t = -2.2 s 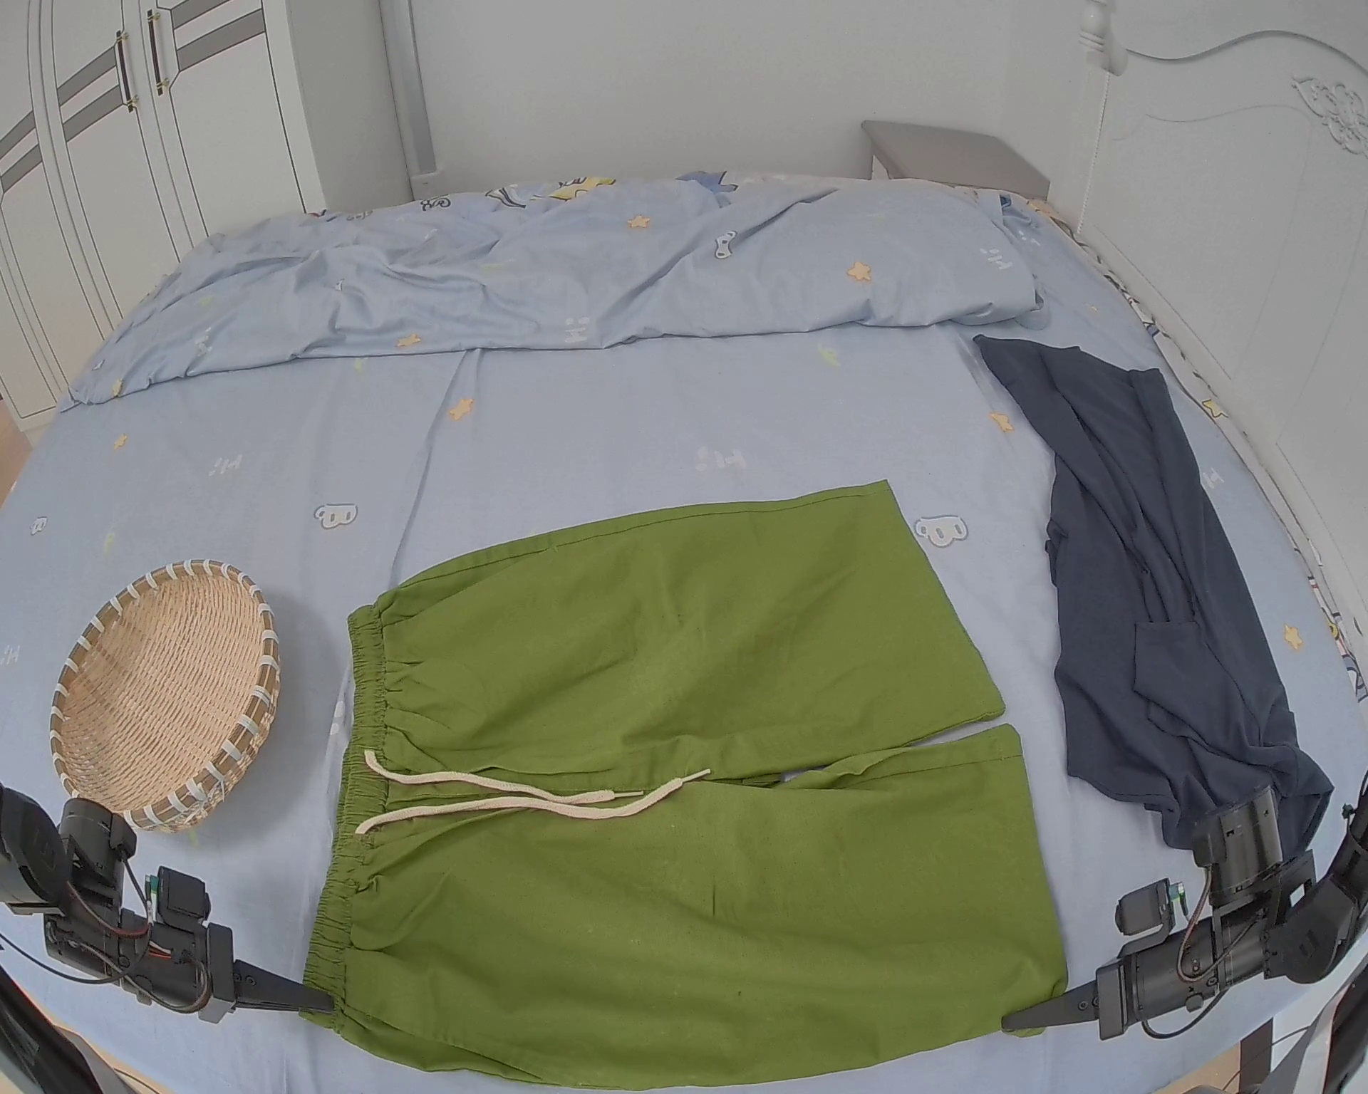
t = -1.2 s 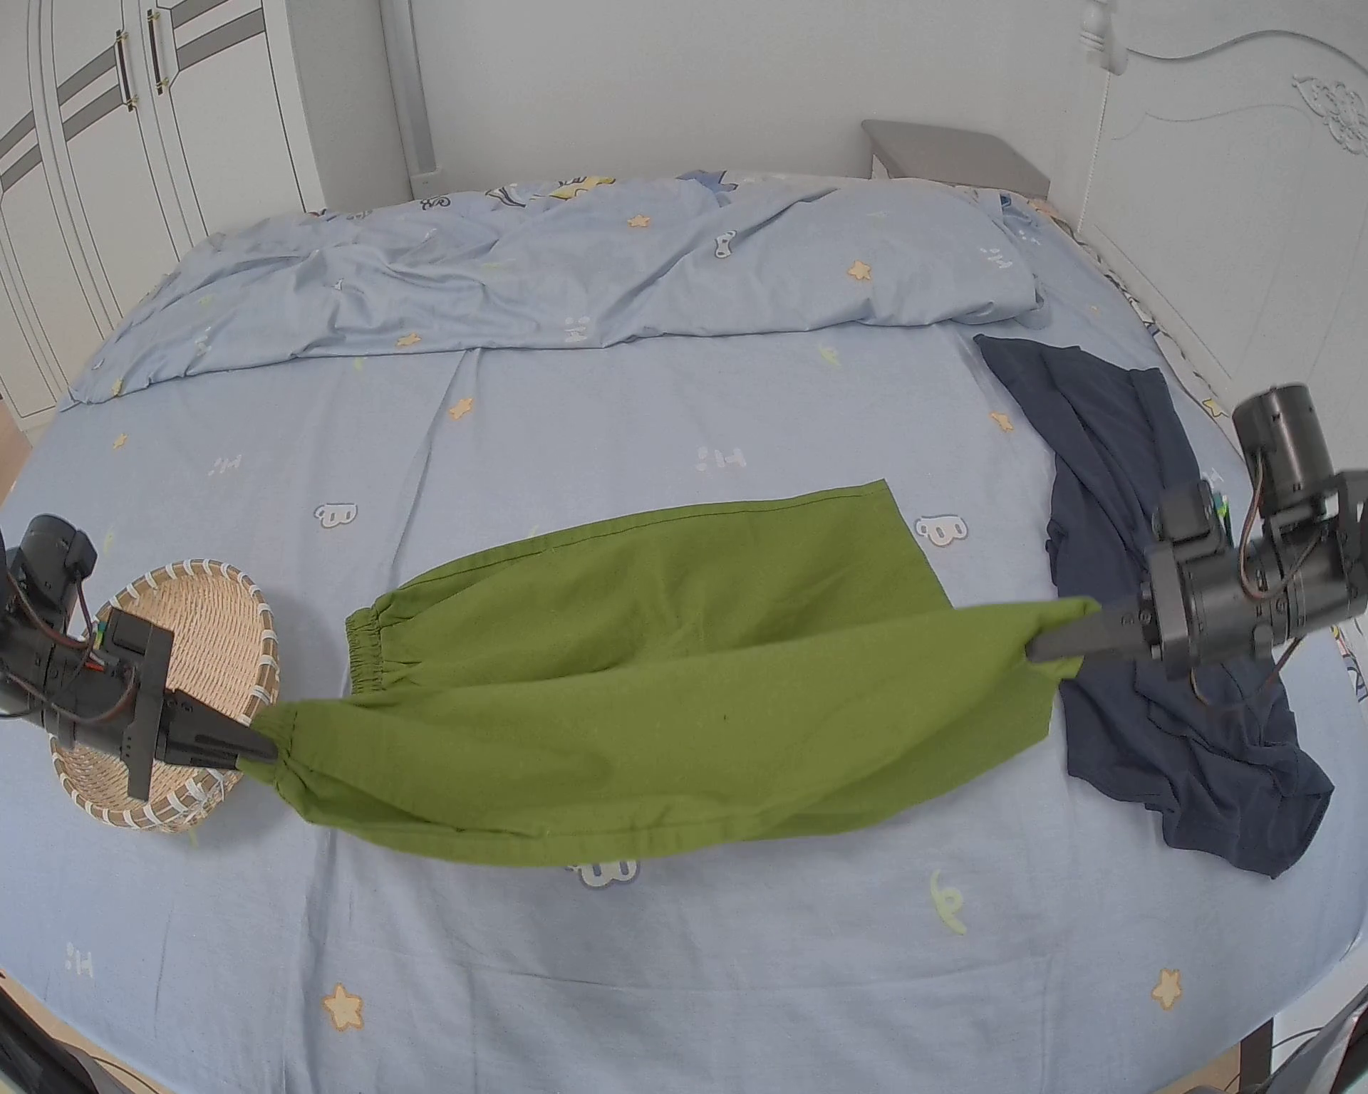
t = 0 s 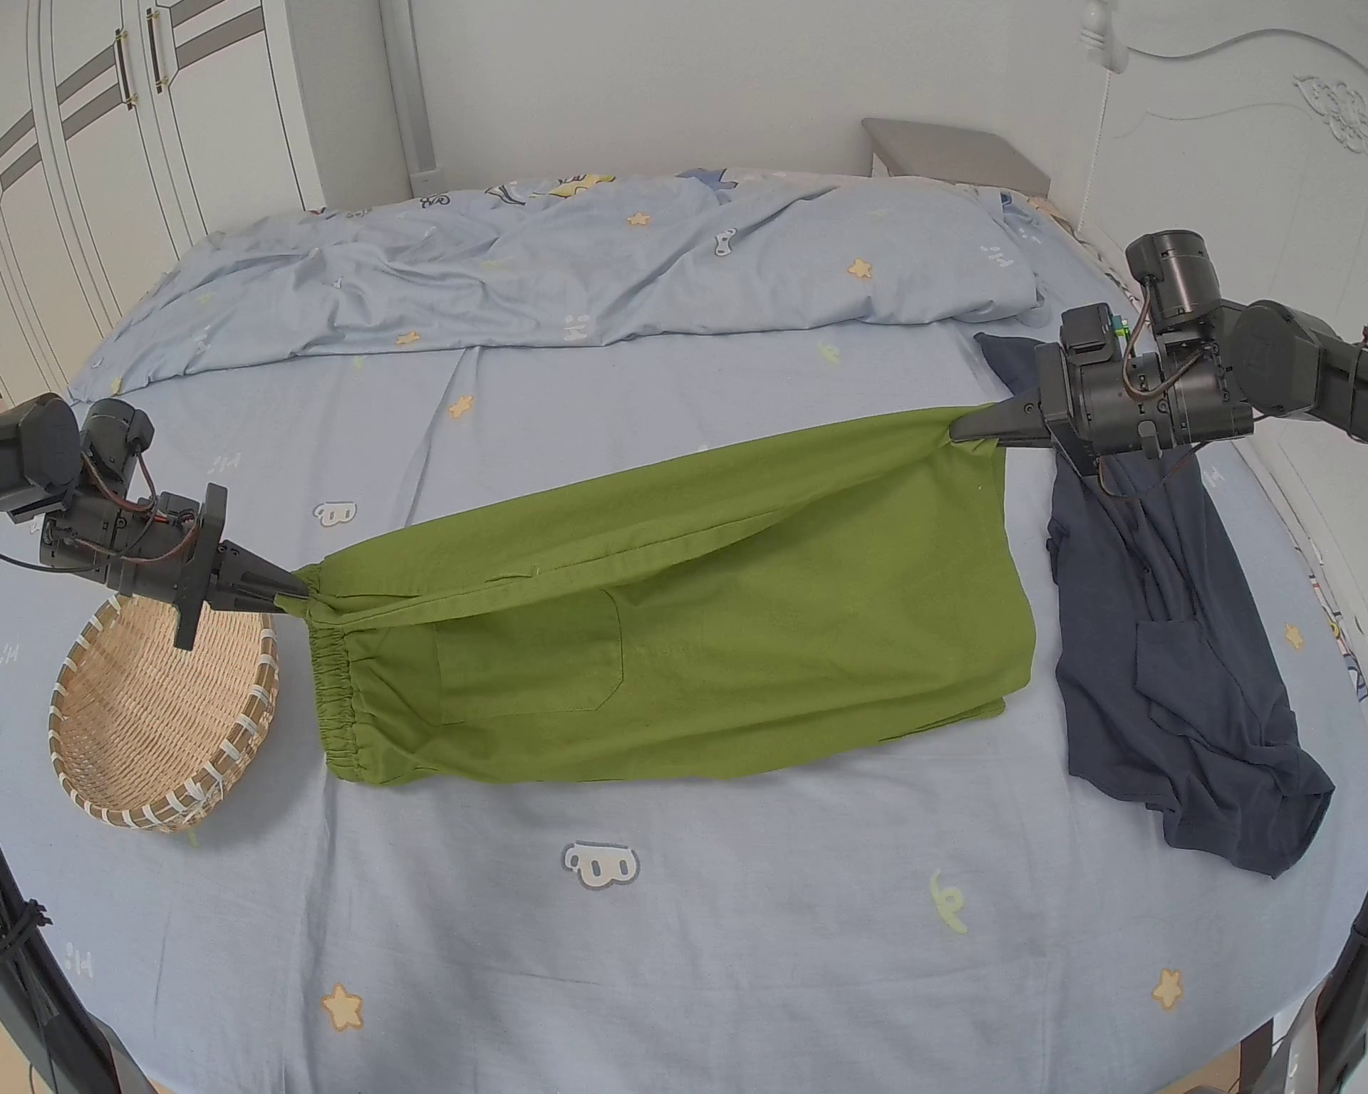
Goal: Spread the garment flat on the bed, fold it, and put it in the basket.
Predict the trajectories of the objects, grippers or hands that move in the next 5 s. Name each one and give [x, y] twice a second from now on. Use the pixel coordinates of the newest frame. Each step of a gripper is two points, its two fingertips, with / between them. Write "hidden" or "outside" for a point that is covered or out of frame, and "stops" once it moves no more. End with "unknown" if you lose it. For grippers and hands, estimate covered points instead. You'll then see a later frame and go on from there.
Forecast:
green shorts: [684, 613] [679, 620] [674, 626] [671, 632] [671, 636] [671, 639] [669, 647] stops
robot's left gripper: [294, 596]/[297, 586] [312, 582]/[315, 573] [317, 589]/[321, 580] [318, 602]/[331, 568] [351, 627]/[391, 527] [403, 672]/[437, 571] [393, 729]/[438, 629] [386, 665]/[434, 559] [371, 517]/[413, 432] [413, 624]/[457, 549] [461, 693]/[523, 643]
robot's right gripper: [953, 434]/[957, 438] [937, 461]/[941, 464] [922, 489]/[926, 492] [890, 496]/[931, 523] [879, 523]/[934, 557] [895, 529]/[948, 562] [904, 507]/[952, 539] [947, 476]/[985, 513] [991, 448]/[1019, 489] [1014, 473]/[1037, 511] [1031, 499]/[1049, 536]

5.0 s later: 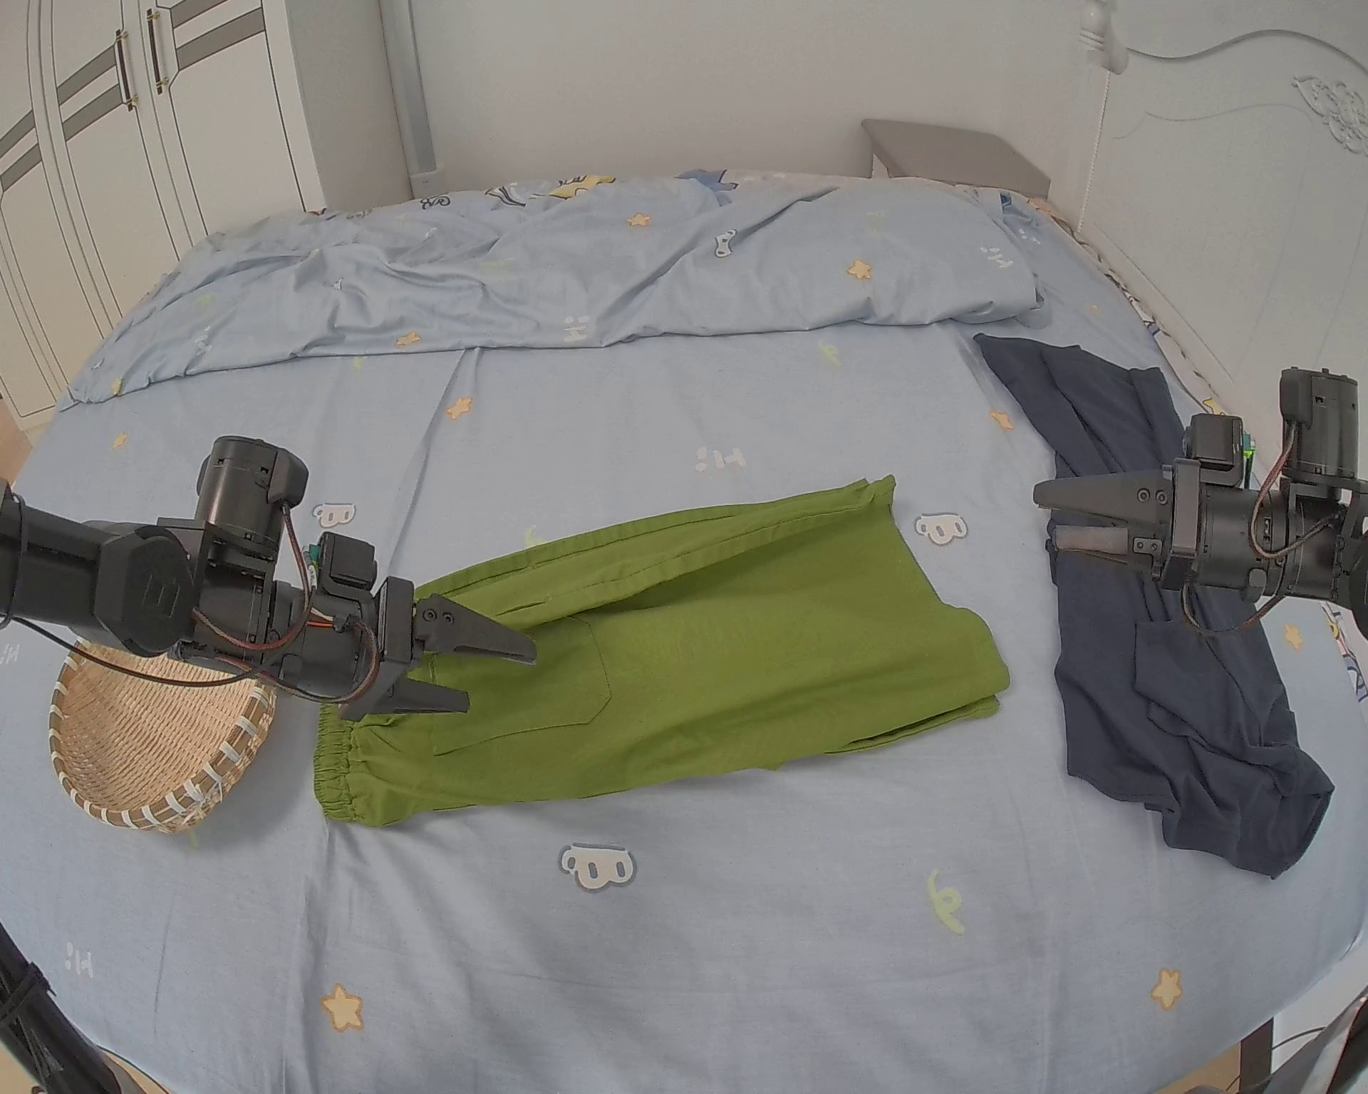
robot's left gripper: [461, 693]/[523, 643] [464, 633]/[519, 572] [461, 555]/[509, 487] [457, 547]/[505, 478] [407, 623]/[454, 546] [318, 724]/[353, 659] [325, 725]/[360, 667] [335, 735]/[372, 684] [349, 744]/[392, 704] [361, 727]/[398, 683] [388, 679]/[392, 669]

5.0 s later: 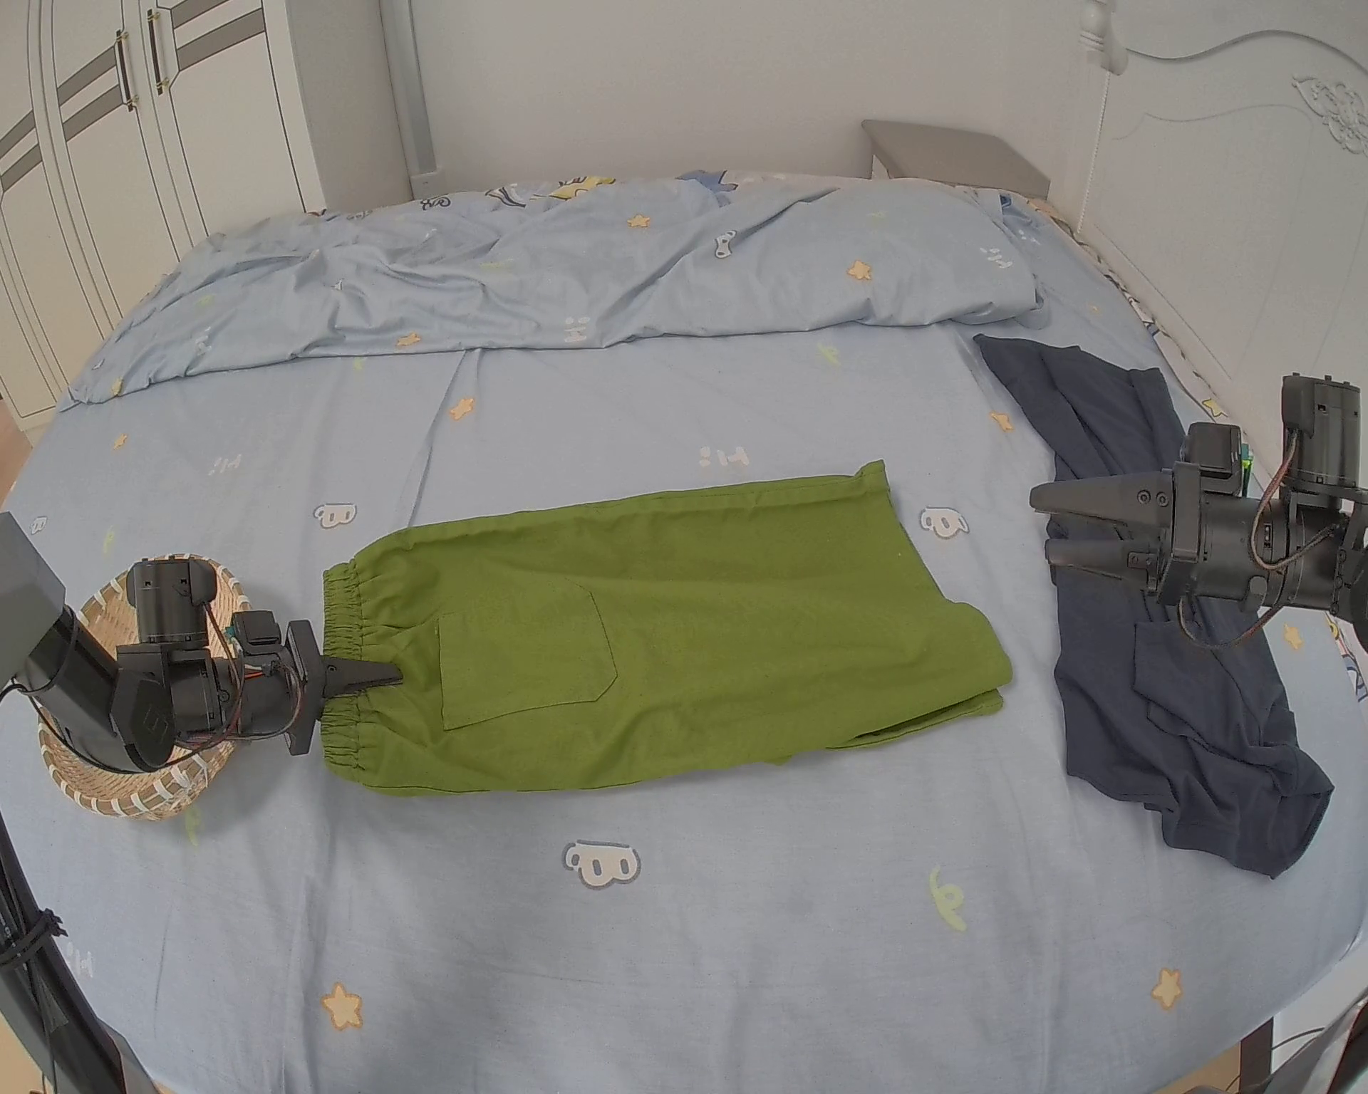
green shorts: [656, 635] [649, 632] [648, 632] [648, 632] [648, 632] [650, 651] [644, 749] [641, 825] [637, 887] [579, 880] [549, 877]
robot's left gripper: [388, 679]/[392, 669] [368, 659]/[372, 648] [368, 658]/[372, 646] [371, 660]/[376, 649] [371, 660]/[376, 649] [369, 668]/[373, 656] [336, 768]/[342, 760] [314, 882]/[320, 877] [301, 891]/[308, 887] [256, 834]/[266, 832] [204, 803]/[214, 802]
robot's right gripper: [1027, 502]/[1042, 551] [987, 576]/[1020, 634] [957, 642]/[998, 694] [935, 653]/[976, 705] [942, 676]/[953, 694] [965, 682]/[967, 687] [1016, 819]/[1018, 823] [1011, 979]/[1013, 978] [1009, 983]/[1038, 970] [1079, 712]/[1104, 725] [1090, 710]/[1109, 716]

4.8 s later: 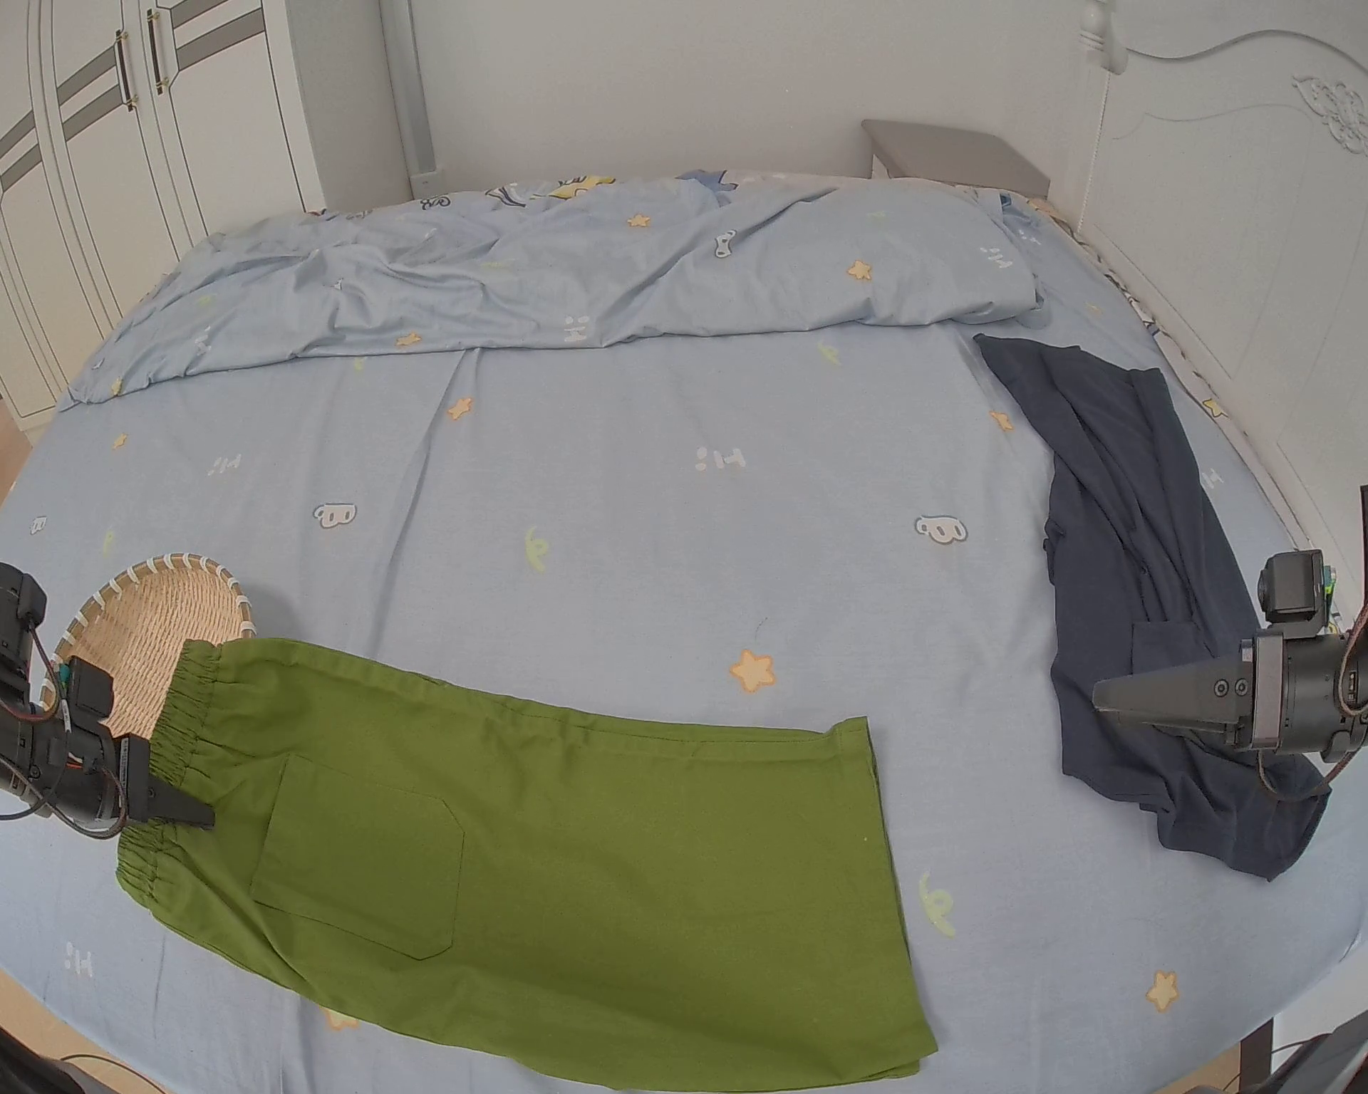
green shorts: [545, 876] [565, 878] [616, 880] [679, 886] [695, 898] stops
robot's left gripper: [195, 808]/[205, 807] [273, 802]/[287, 803] [444, 777]/[467, 782] [623, 828]/[651, 831] [708, 877]/[736, 880] [754, 860]/[900, 872] [707, 836]/[874, 809] [484, 804]/[577, 738] [442, 779]/[514, 710] [434, 762]/[505, 692] [432, 759]/[502, 688]
robot's right gripper: [1092, 699]/[1112, 708] [1086, 721]/[1104, 723] [1080, 731]/[1099, 731] [1072, 744]/[1093, 741] [1059, 754]/[1083, 752] [1056, 758]/[1080, 755] [1036, 790]/[1062, 779] [934, 914]/[982, 885] [839, 996]/[908, 971] [777, 995]/[855, 977] [791, 1001]/[815, 996]

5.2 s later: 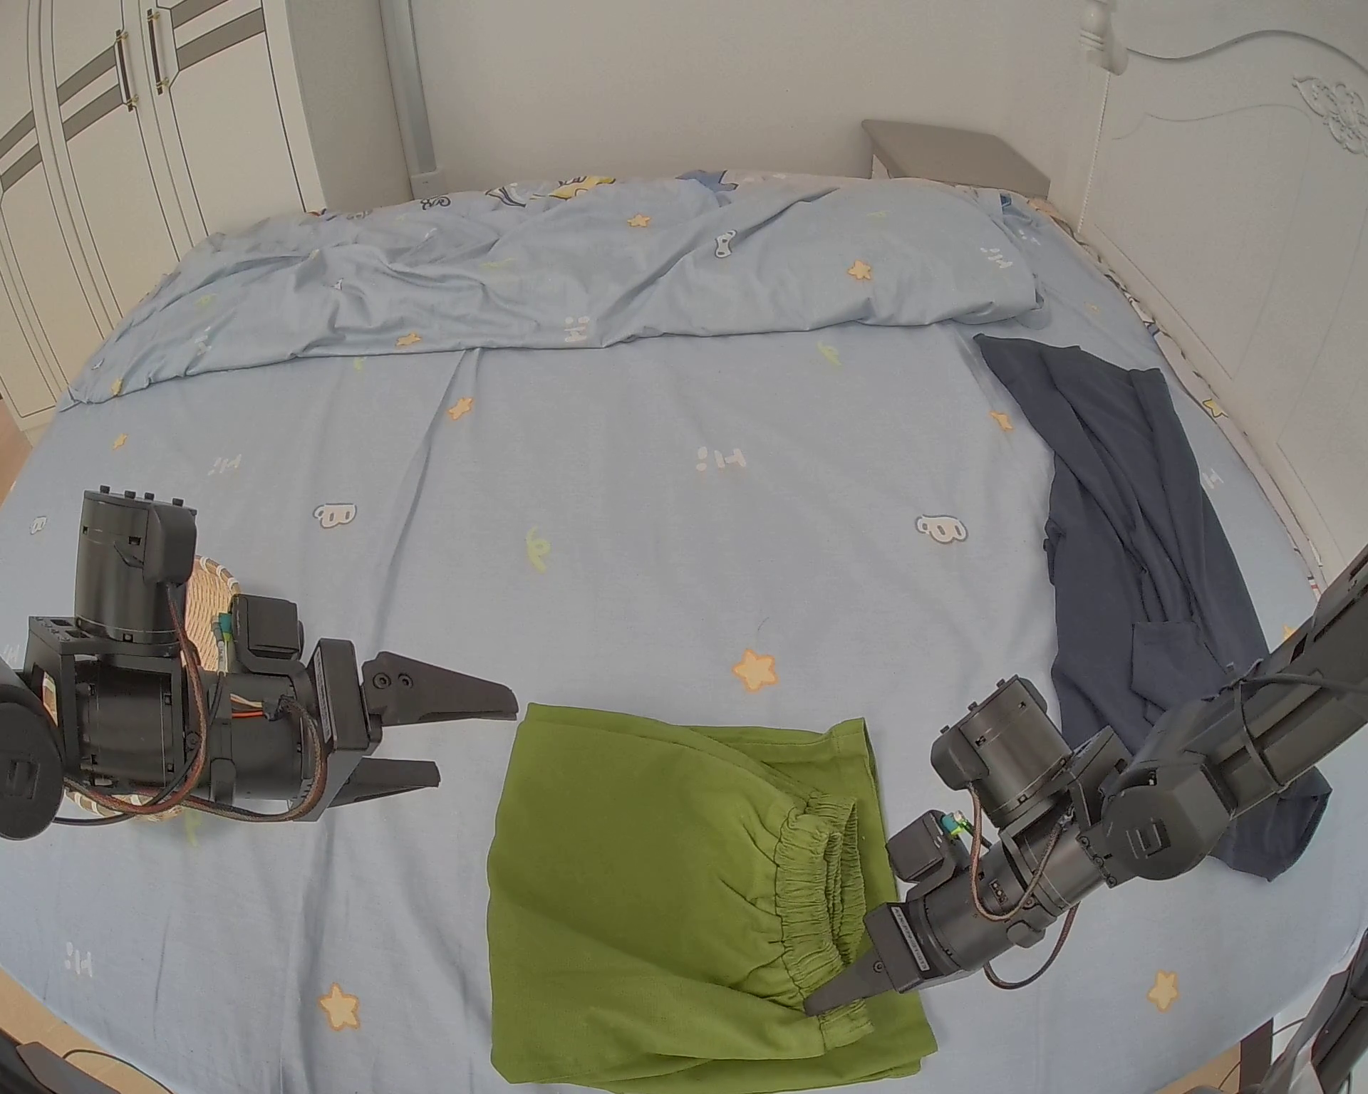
green shorts: [697, 904] [712, 902] [725, 902] [720, 904] [720, 904] [721, 904] [722, 904] [698, 885] [633, 860] [540, 829] [516, 824]
woven wicker basket: [147, 686] [147, 686] [147, 686] [147, 686] [147, 686] [147, 686] [147, 686] [147, 686] [147, 686] [145, 686] [176, 694]
robot's left gripper: [432, 763]/[502, 692] [439, 782]/[511, 714] [481, 835]/[552, 775] [490, 901]/[561, 869] [521, 952]/[598, 925] [559, 930]/[638, 913] [611, 926]/[692, 907] [633, 921]/[645, 918] [565, 882]/[578, 877] [467, 805]/[479, 800] [455, 801]/[467, 796]
robot's right gripper: [803, 1005]/[813, 1003] [858, 989]/[868, 987] [888, 986]/[901, 983] [850, 992]/[920, 974] [889, 904]/[950, 896] [1009, 651]/[1038, 696] [1050, 592]/[1069, 649] [1050, 567]/[1070, 638] [1052, 563]/[1074, 639] [1049, 578]/[1073, 653] [1047, 581]/[1069, 655]

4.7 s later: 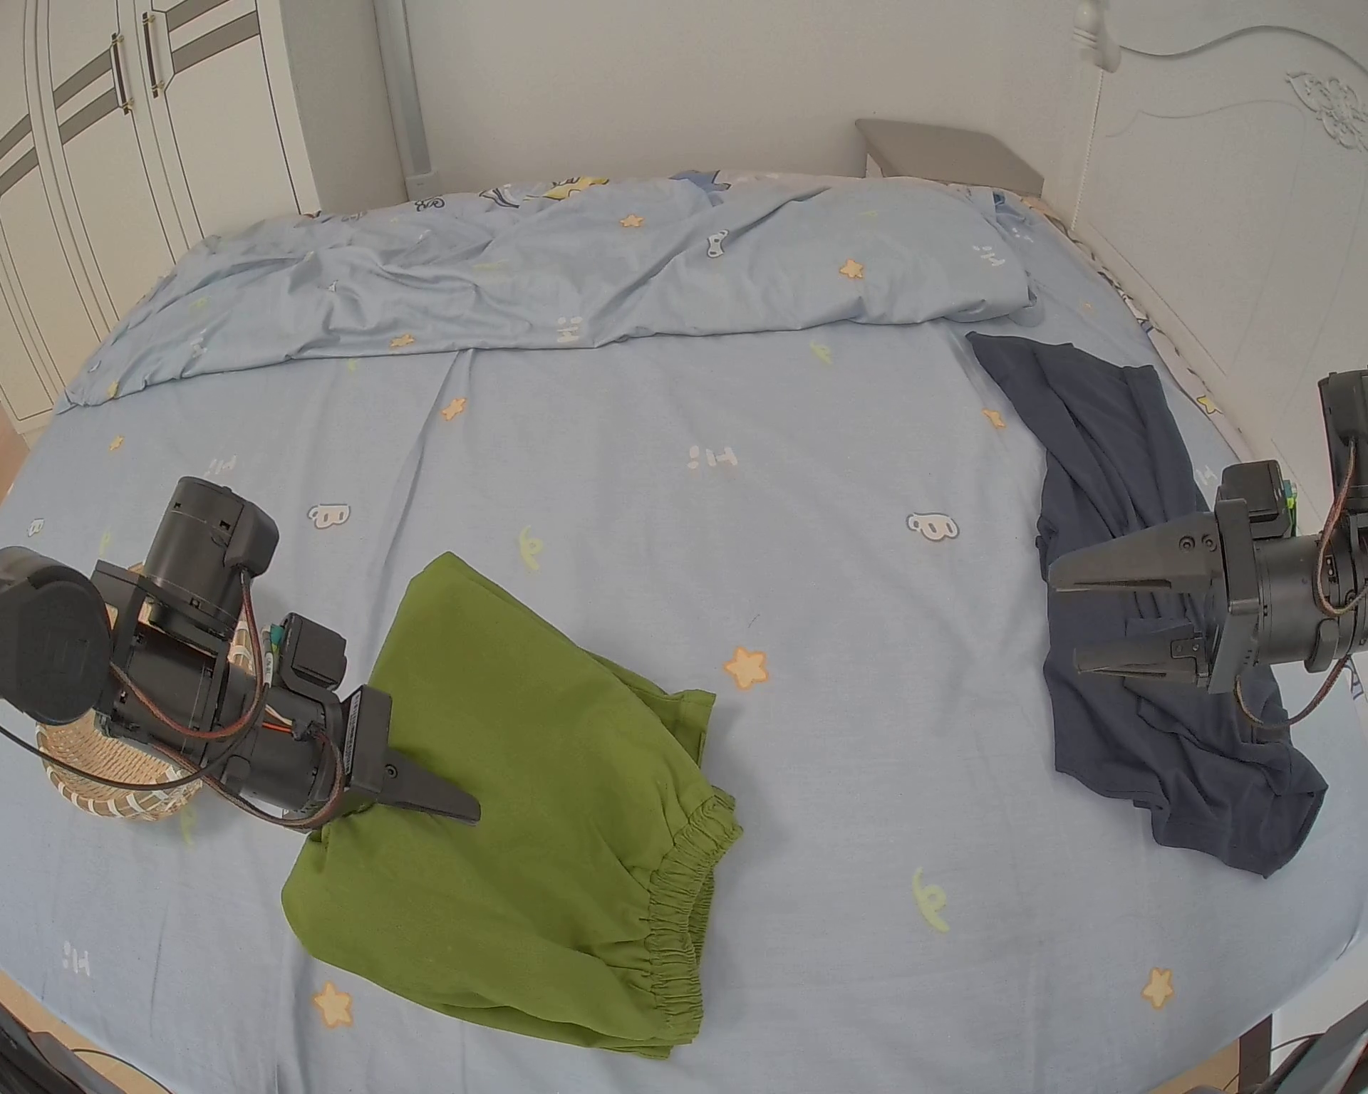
green shorts: [513, 818] [517, 829] [523, 830] [502, 773] [402, 637] [314, 532] [317, 602] [320, 672] [322, 687] stops
woven wicker basket: [143, 686] [197, 699] [263, 711] [312, 724] stops
robot's left gripper: [458, 803]/[470, 798] [467, 810]/[480, 806] [485, 834]/[499, 830] [489, 776]/[503, 777] [380, 617]/[392, 620] [270, 447]/[280, 446] [262, 638]/[272, 635] [245, 706]/[255, 702] [198, 697]/[269, 665] [123, 640]/[199, 605] [44, 732]/[117, 732]
robot's right gripper: [1047, 580]/[1071, 654] [1047, 581]/[1069, 655] [1045, 584]/[1068, 657] [1055, 576]/[1075, 651] [1086, 560]/[1097, 636] [1089, 559]/[1100, 635] [1089, 560]/[1099, 635] [1088, 562]/[1099, 637] [1077, 566]/[1093, 641] [1107, 613]/[1128, 635] [1222, 842]/[1243, 781]

